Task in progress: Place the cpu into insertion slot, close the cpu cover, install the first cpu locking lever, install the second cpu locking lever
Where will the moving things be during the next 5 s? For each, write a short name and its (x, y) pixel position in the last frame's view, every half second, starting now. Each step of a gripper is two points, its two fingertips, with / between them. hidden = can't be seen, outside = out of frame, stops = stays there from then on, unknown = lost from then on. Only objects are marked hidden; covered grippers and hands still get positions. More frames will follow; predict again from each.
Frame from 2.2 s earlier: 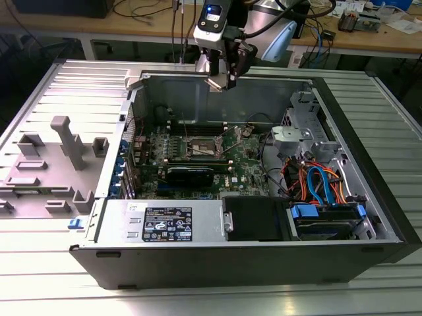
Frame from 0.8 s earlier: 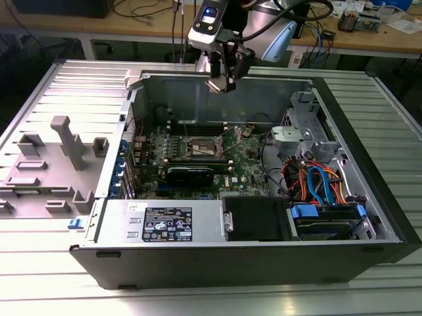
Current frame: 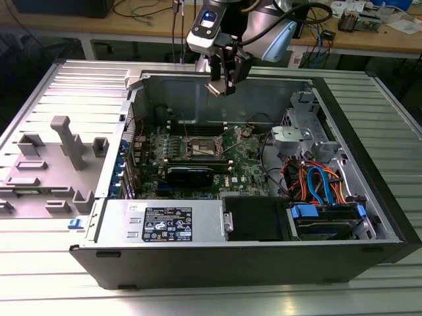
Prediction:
gripper: (228, 92)/(216, 81) (228, 94)/(217, 83) (228, 94)/(217, 83) (228, 94)/(217, 83) (228, 94)/(217, 83) (228, 94)/(217, 83) (227, 95)/(217, 83) (227, 96)/(218, 84) (227, 96)/(218, 84) (226, 99)/(218, 86) (226, 102)/(218, 90)

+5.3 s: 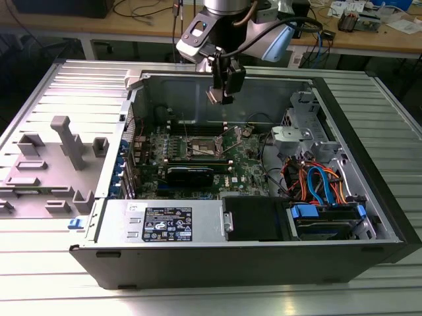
square silver CPU: (218, 95) (218, 95) (218, 95) (218, 96) (218, 96) (218, 97) (218, 99) (217, 100) (217, 101) stops
gripper: (226, 102)/(218, 90) (226, 103)/(218, 90) (226, 103)/(218, 90) (226, 103)/(218, 90) (226, 104)/(219, 91) (225, 105)/(220, 92) (225, 106)/(219, 93) (224, 108)/(220, 95) (223, 111)/(219, 98) stops

